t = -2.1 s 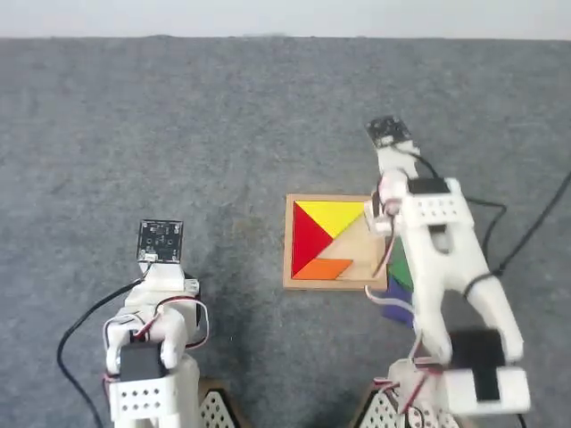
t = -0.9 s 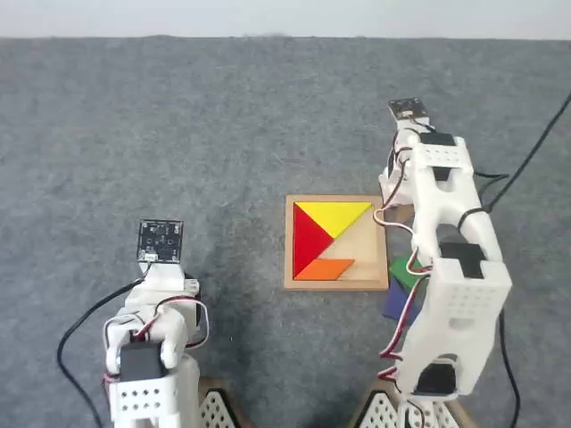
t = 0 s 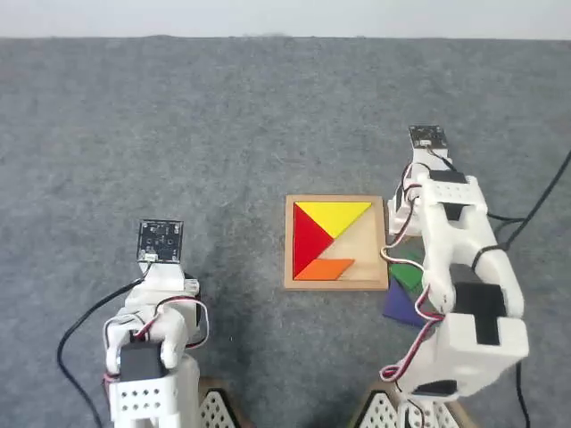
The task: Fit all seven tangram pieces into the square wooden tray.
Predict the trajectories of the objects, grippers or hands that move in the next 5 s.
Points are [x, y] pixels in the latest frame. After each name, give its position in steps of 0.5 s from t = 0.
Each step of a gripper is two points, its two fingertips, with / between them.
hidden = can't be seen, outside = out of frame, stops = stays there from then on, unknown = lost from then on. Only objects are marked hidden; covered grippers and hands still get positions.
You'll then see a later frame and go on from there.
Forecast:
right gripper: [401, 228]/[423, 226] [400, 228]/[421, 225] [402, 225]/[422, 223] [379, 236]/[396, 229] [351, 249]/[363, 236] [335, 259]/[343, 241] [336, 261]/[342, 241] [344, 257]/[356, 239] [368, 248]/[387, 236] [377, 244]/[399, 235] [377, 244]/[399, 235]

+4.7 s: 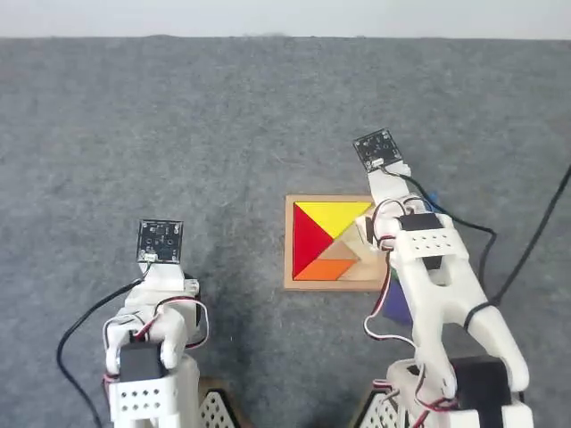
purple triangle: [401, 305] [401, 305] [401, 305] [401, 305] [401, 305] [401, 305] [413, 295] stops
right gripper: [377, 244]/[399, 235] [377, 244]/[399, 235] [408, 251]/[431, 245] [405, 258]/[431, 245] [396, 276]/[426, 255] [397, 280]/[426, 259] [397, 266]/[421, 248] [397, 251]/[421, 233] stops

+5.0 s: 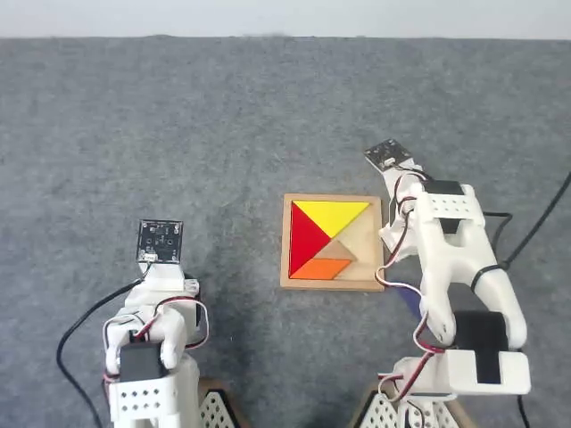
right gripper: [397, 251]/[422, 234] [397, 251]/[422, 234] [397, 251]/[422, 234] [397, 251]/[422, 234] [397, 249]/[423, 234] [398, 241]/[424, 227] [398, 238]/[425, 225] [397, 243]/[424, 230] [396, 247]/[424, 235] [398, 241]/[427, 238] [402, 238]/[432, 239]

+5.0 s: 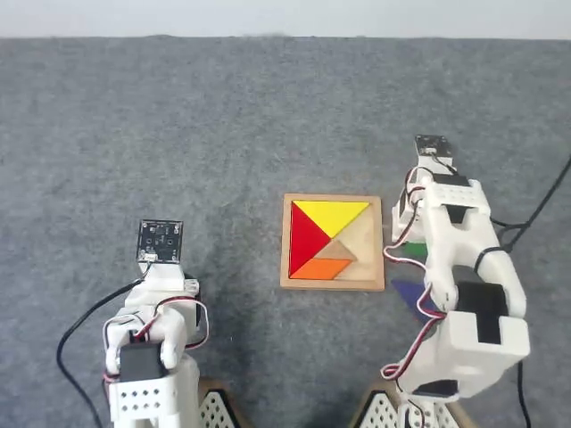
green square: [417, 243] [378, 235] [355, 231] [355, 232] [354, 234] [354, 235] [354, 236] stops
right gripper: [402, 238]/[432, 239] [364, 237]/[389, 226] [342, 237]/[364, 219] [344, 239]/[363, 219] [344, 242]/[363, 222] [344, 243]/[363, 223] [344, 238]/[364, 220] [345, 238]/[362, 224] [344, 245]/[358, 233] [366, 241]/[381, 233] [365, 249]/[380, 241]

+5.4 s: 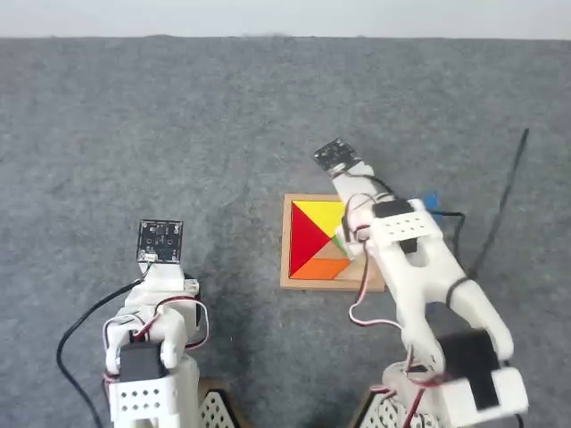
small blue triangle: [429, 208] hidden [429, 208] [426, 209] hidden hidden hidden [411, 221] hidden [408, 213] [385, 207]
right gripper: [358, 254]/[373, 244] [416, 234]/[435, 231] [411, 210]/[441, 205] [410, 209]/[436, 204] [393, 211]/[418, 206] [375, 213]/[400, 208] [377, 218]/[403, 212] [396, 226]/[421, 215] [397, 228]/[419, 213] [396, 216]/[415, 206] [375, 208]/[395, 202]

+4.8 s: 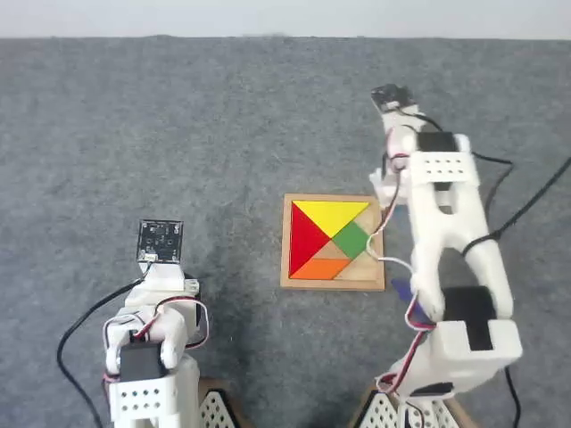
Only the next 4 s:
small blue triangle: [401, 202] [370, 213] [370, 215] [367, 221] stops
right gripper: [389, 204]/[409, 197] [360, 212]/[381, 208] [360, 213]/[381, 208] [354, 216]/[377, 210] [345, 218]/[367, 210] [364, 230]/[386, 221] [390, 257]/[411, 244] [411, 304]/[431, 282] [415, 297]/[434, 277]

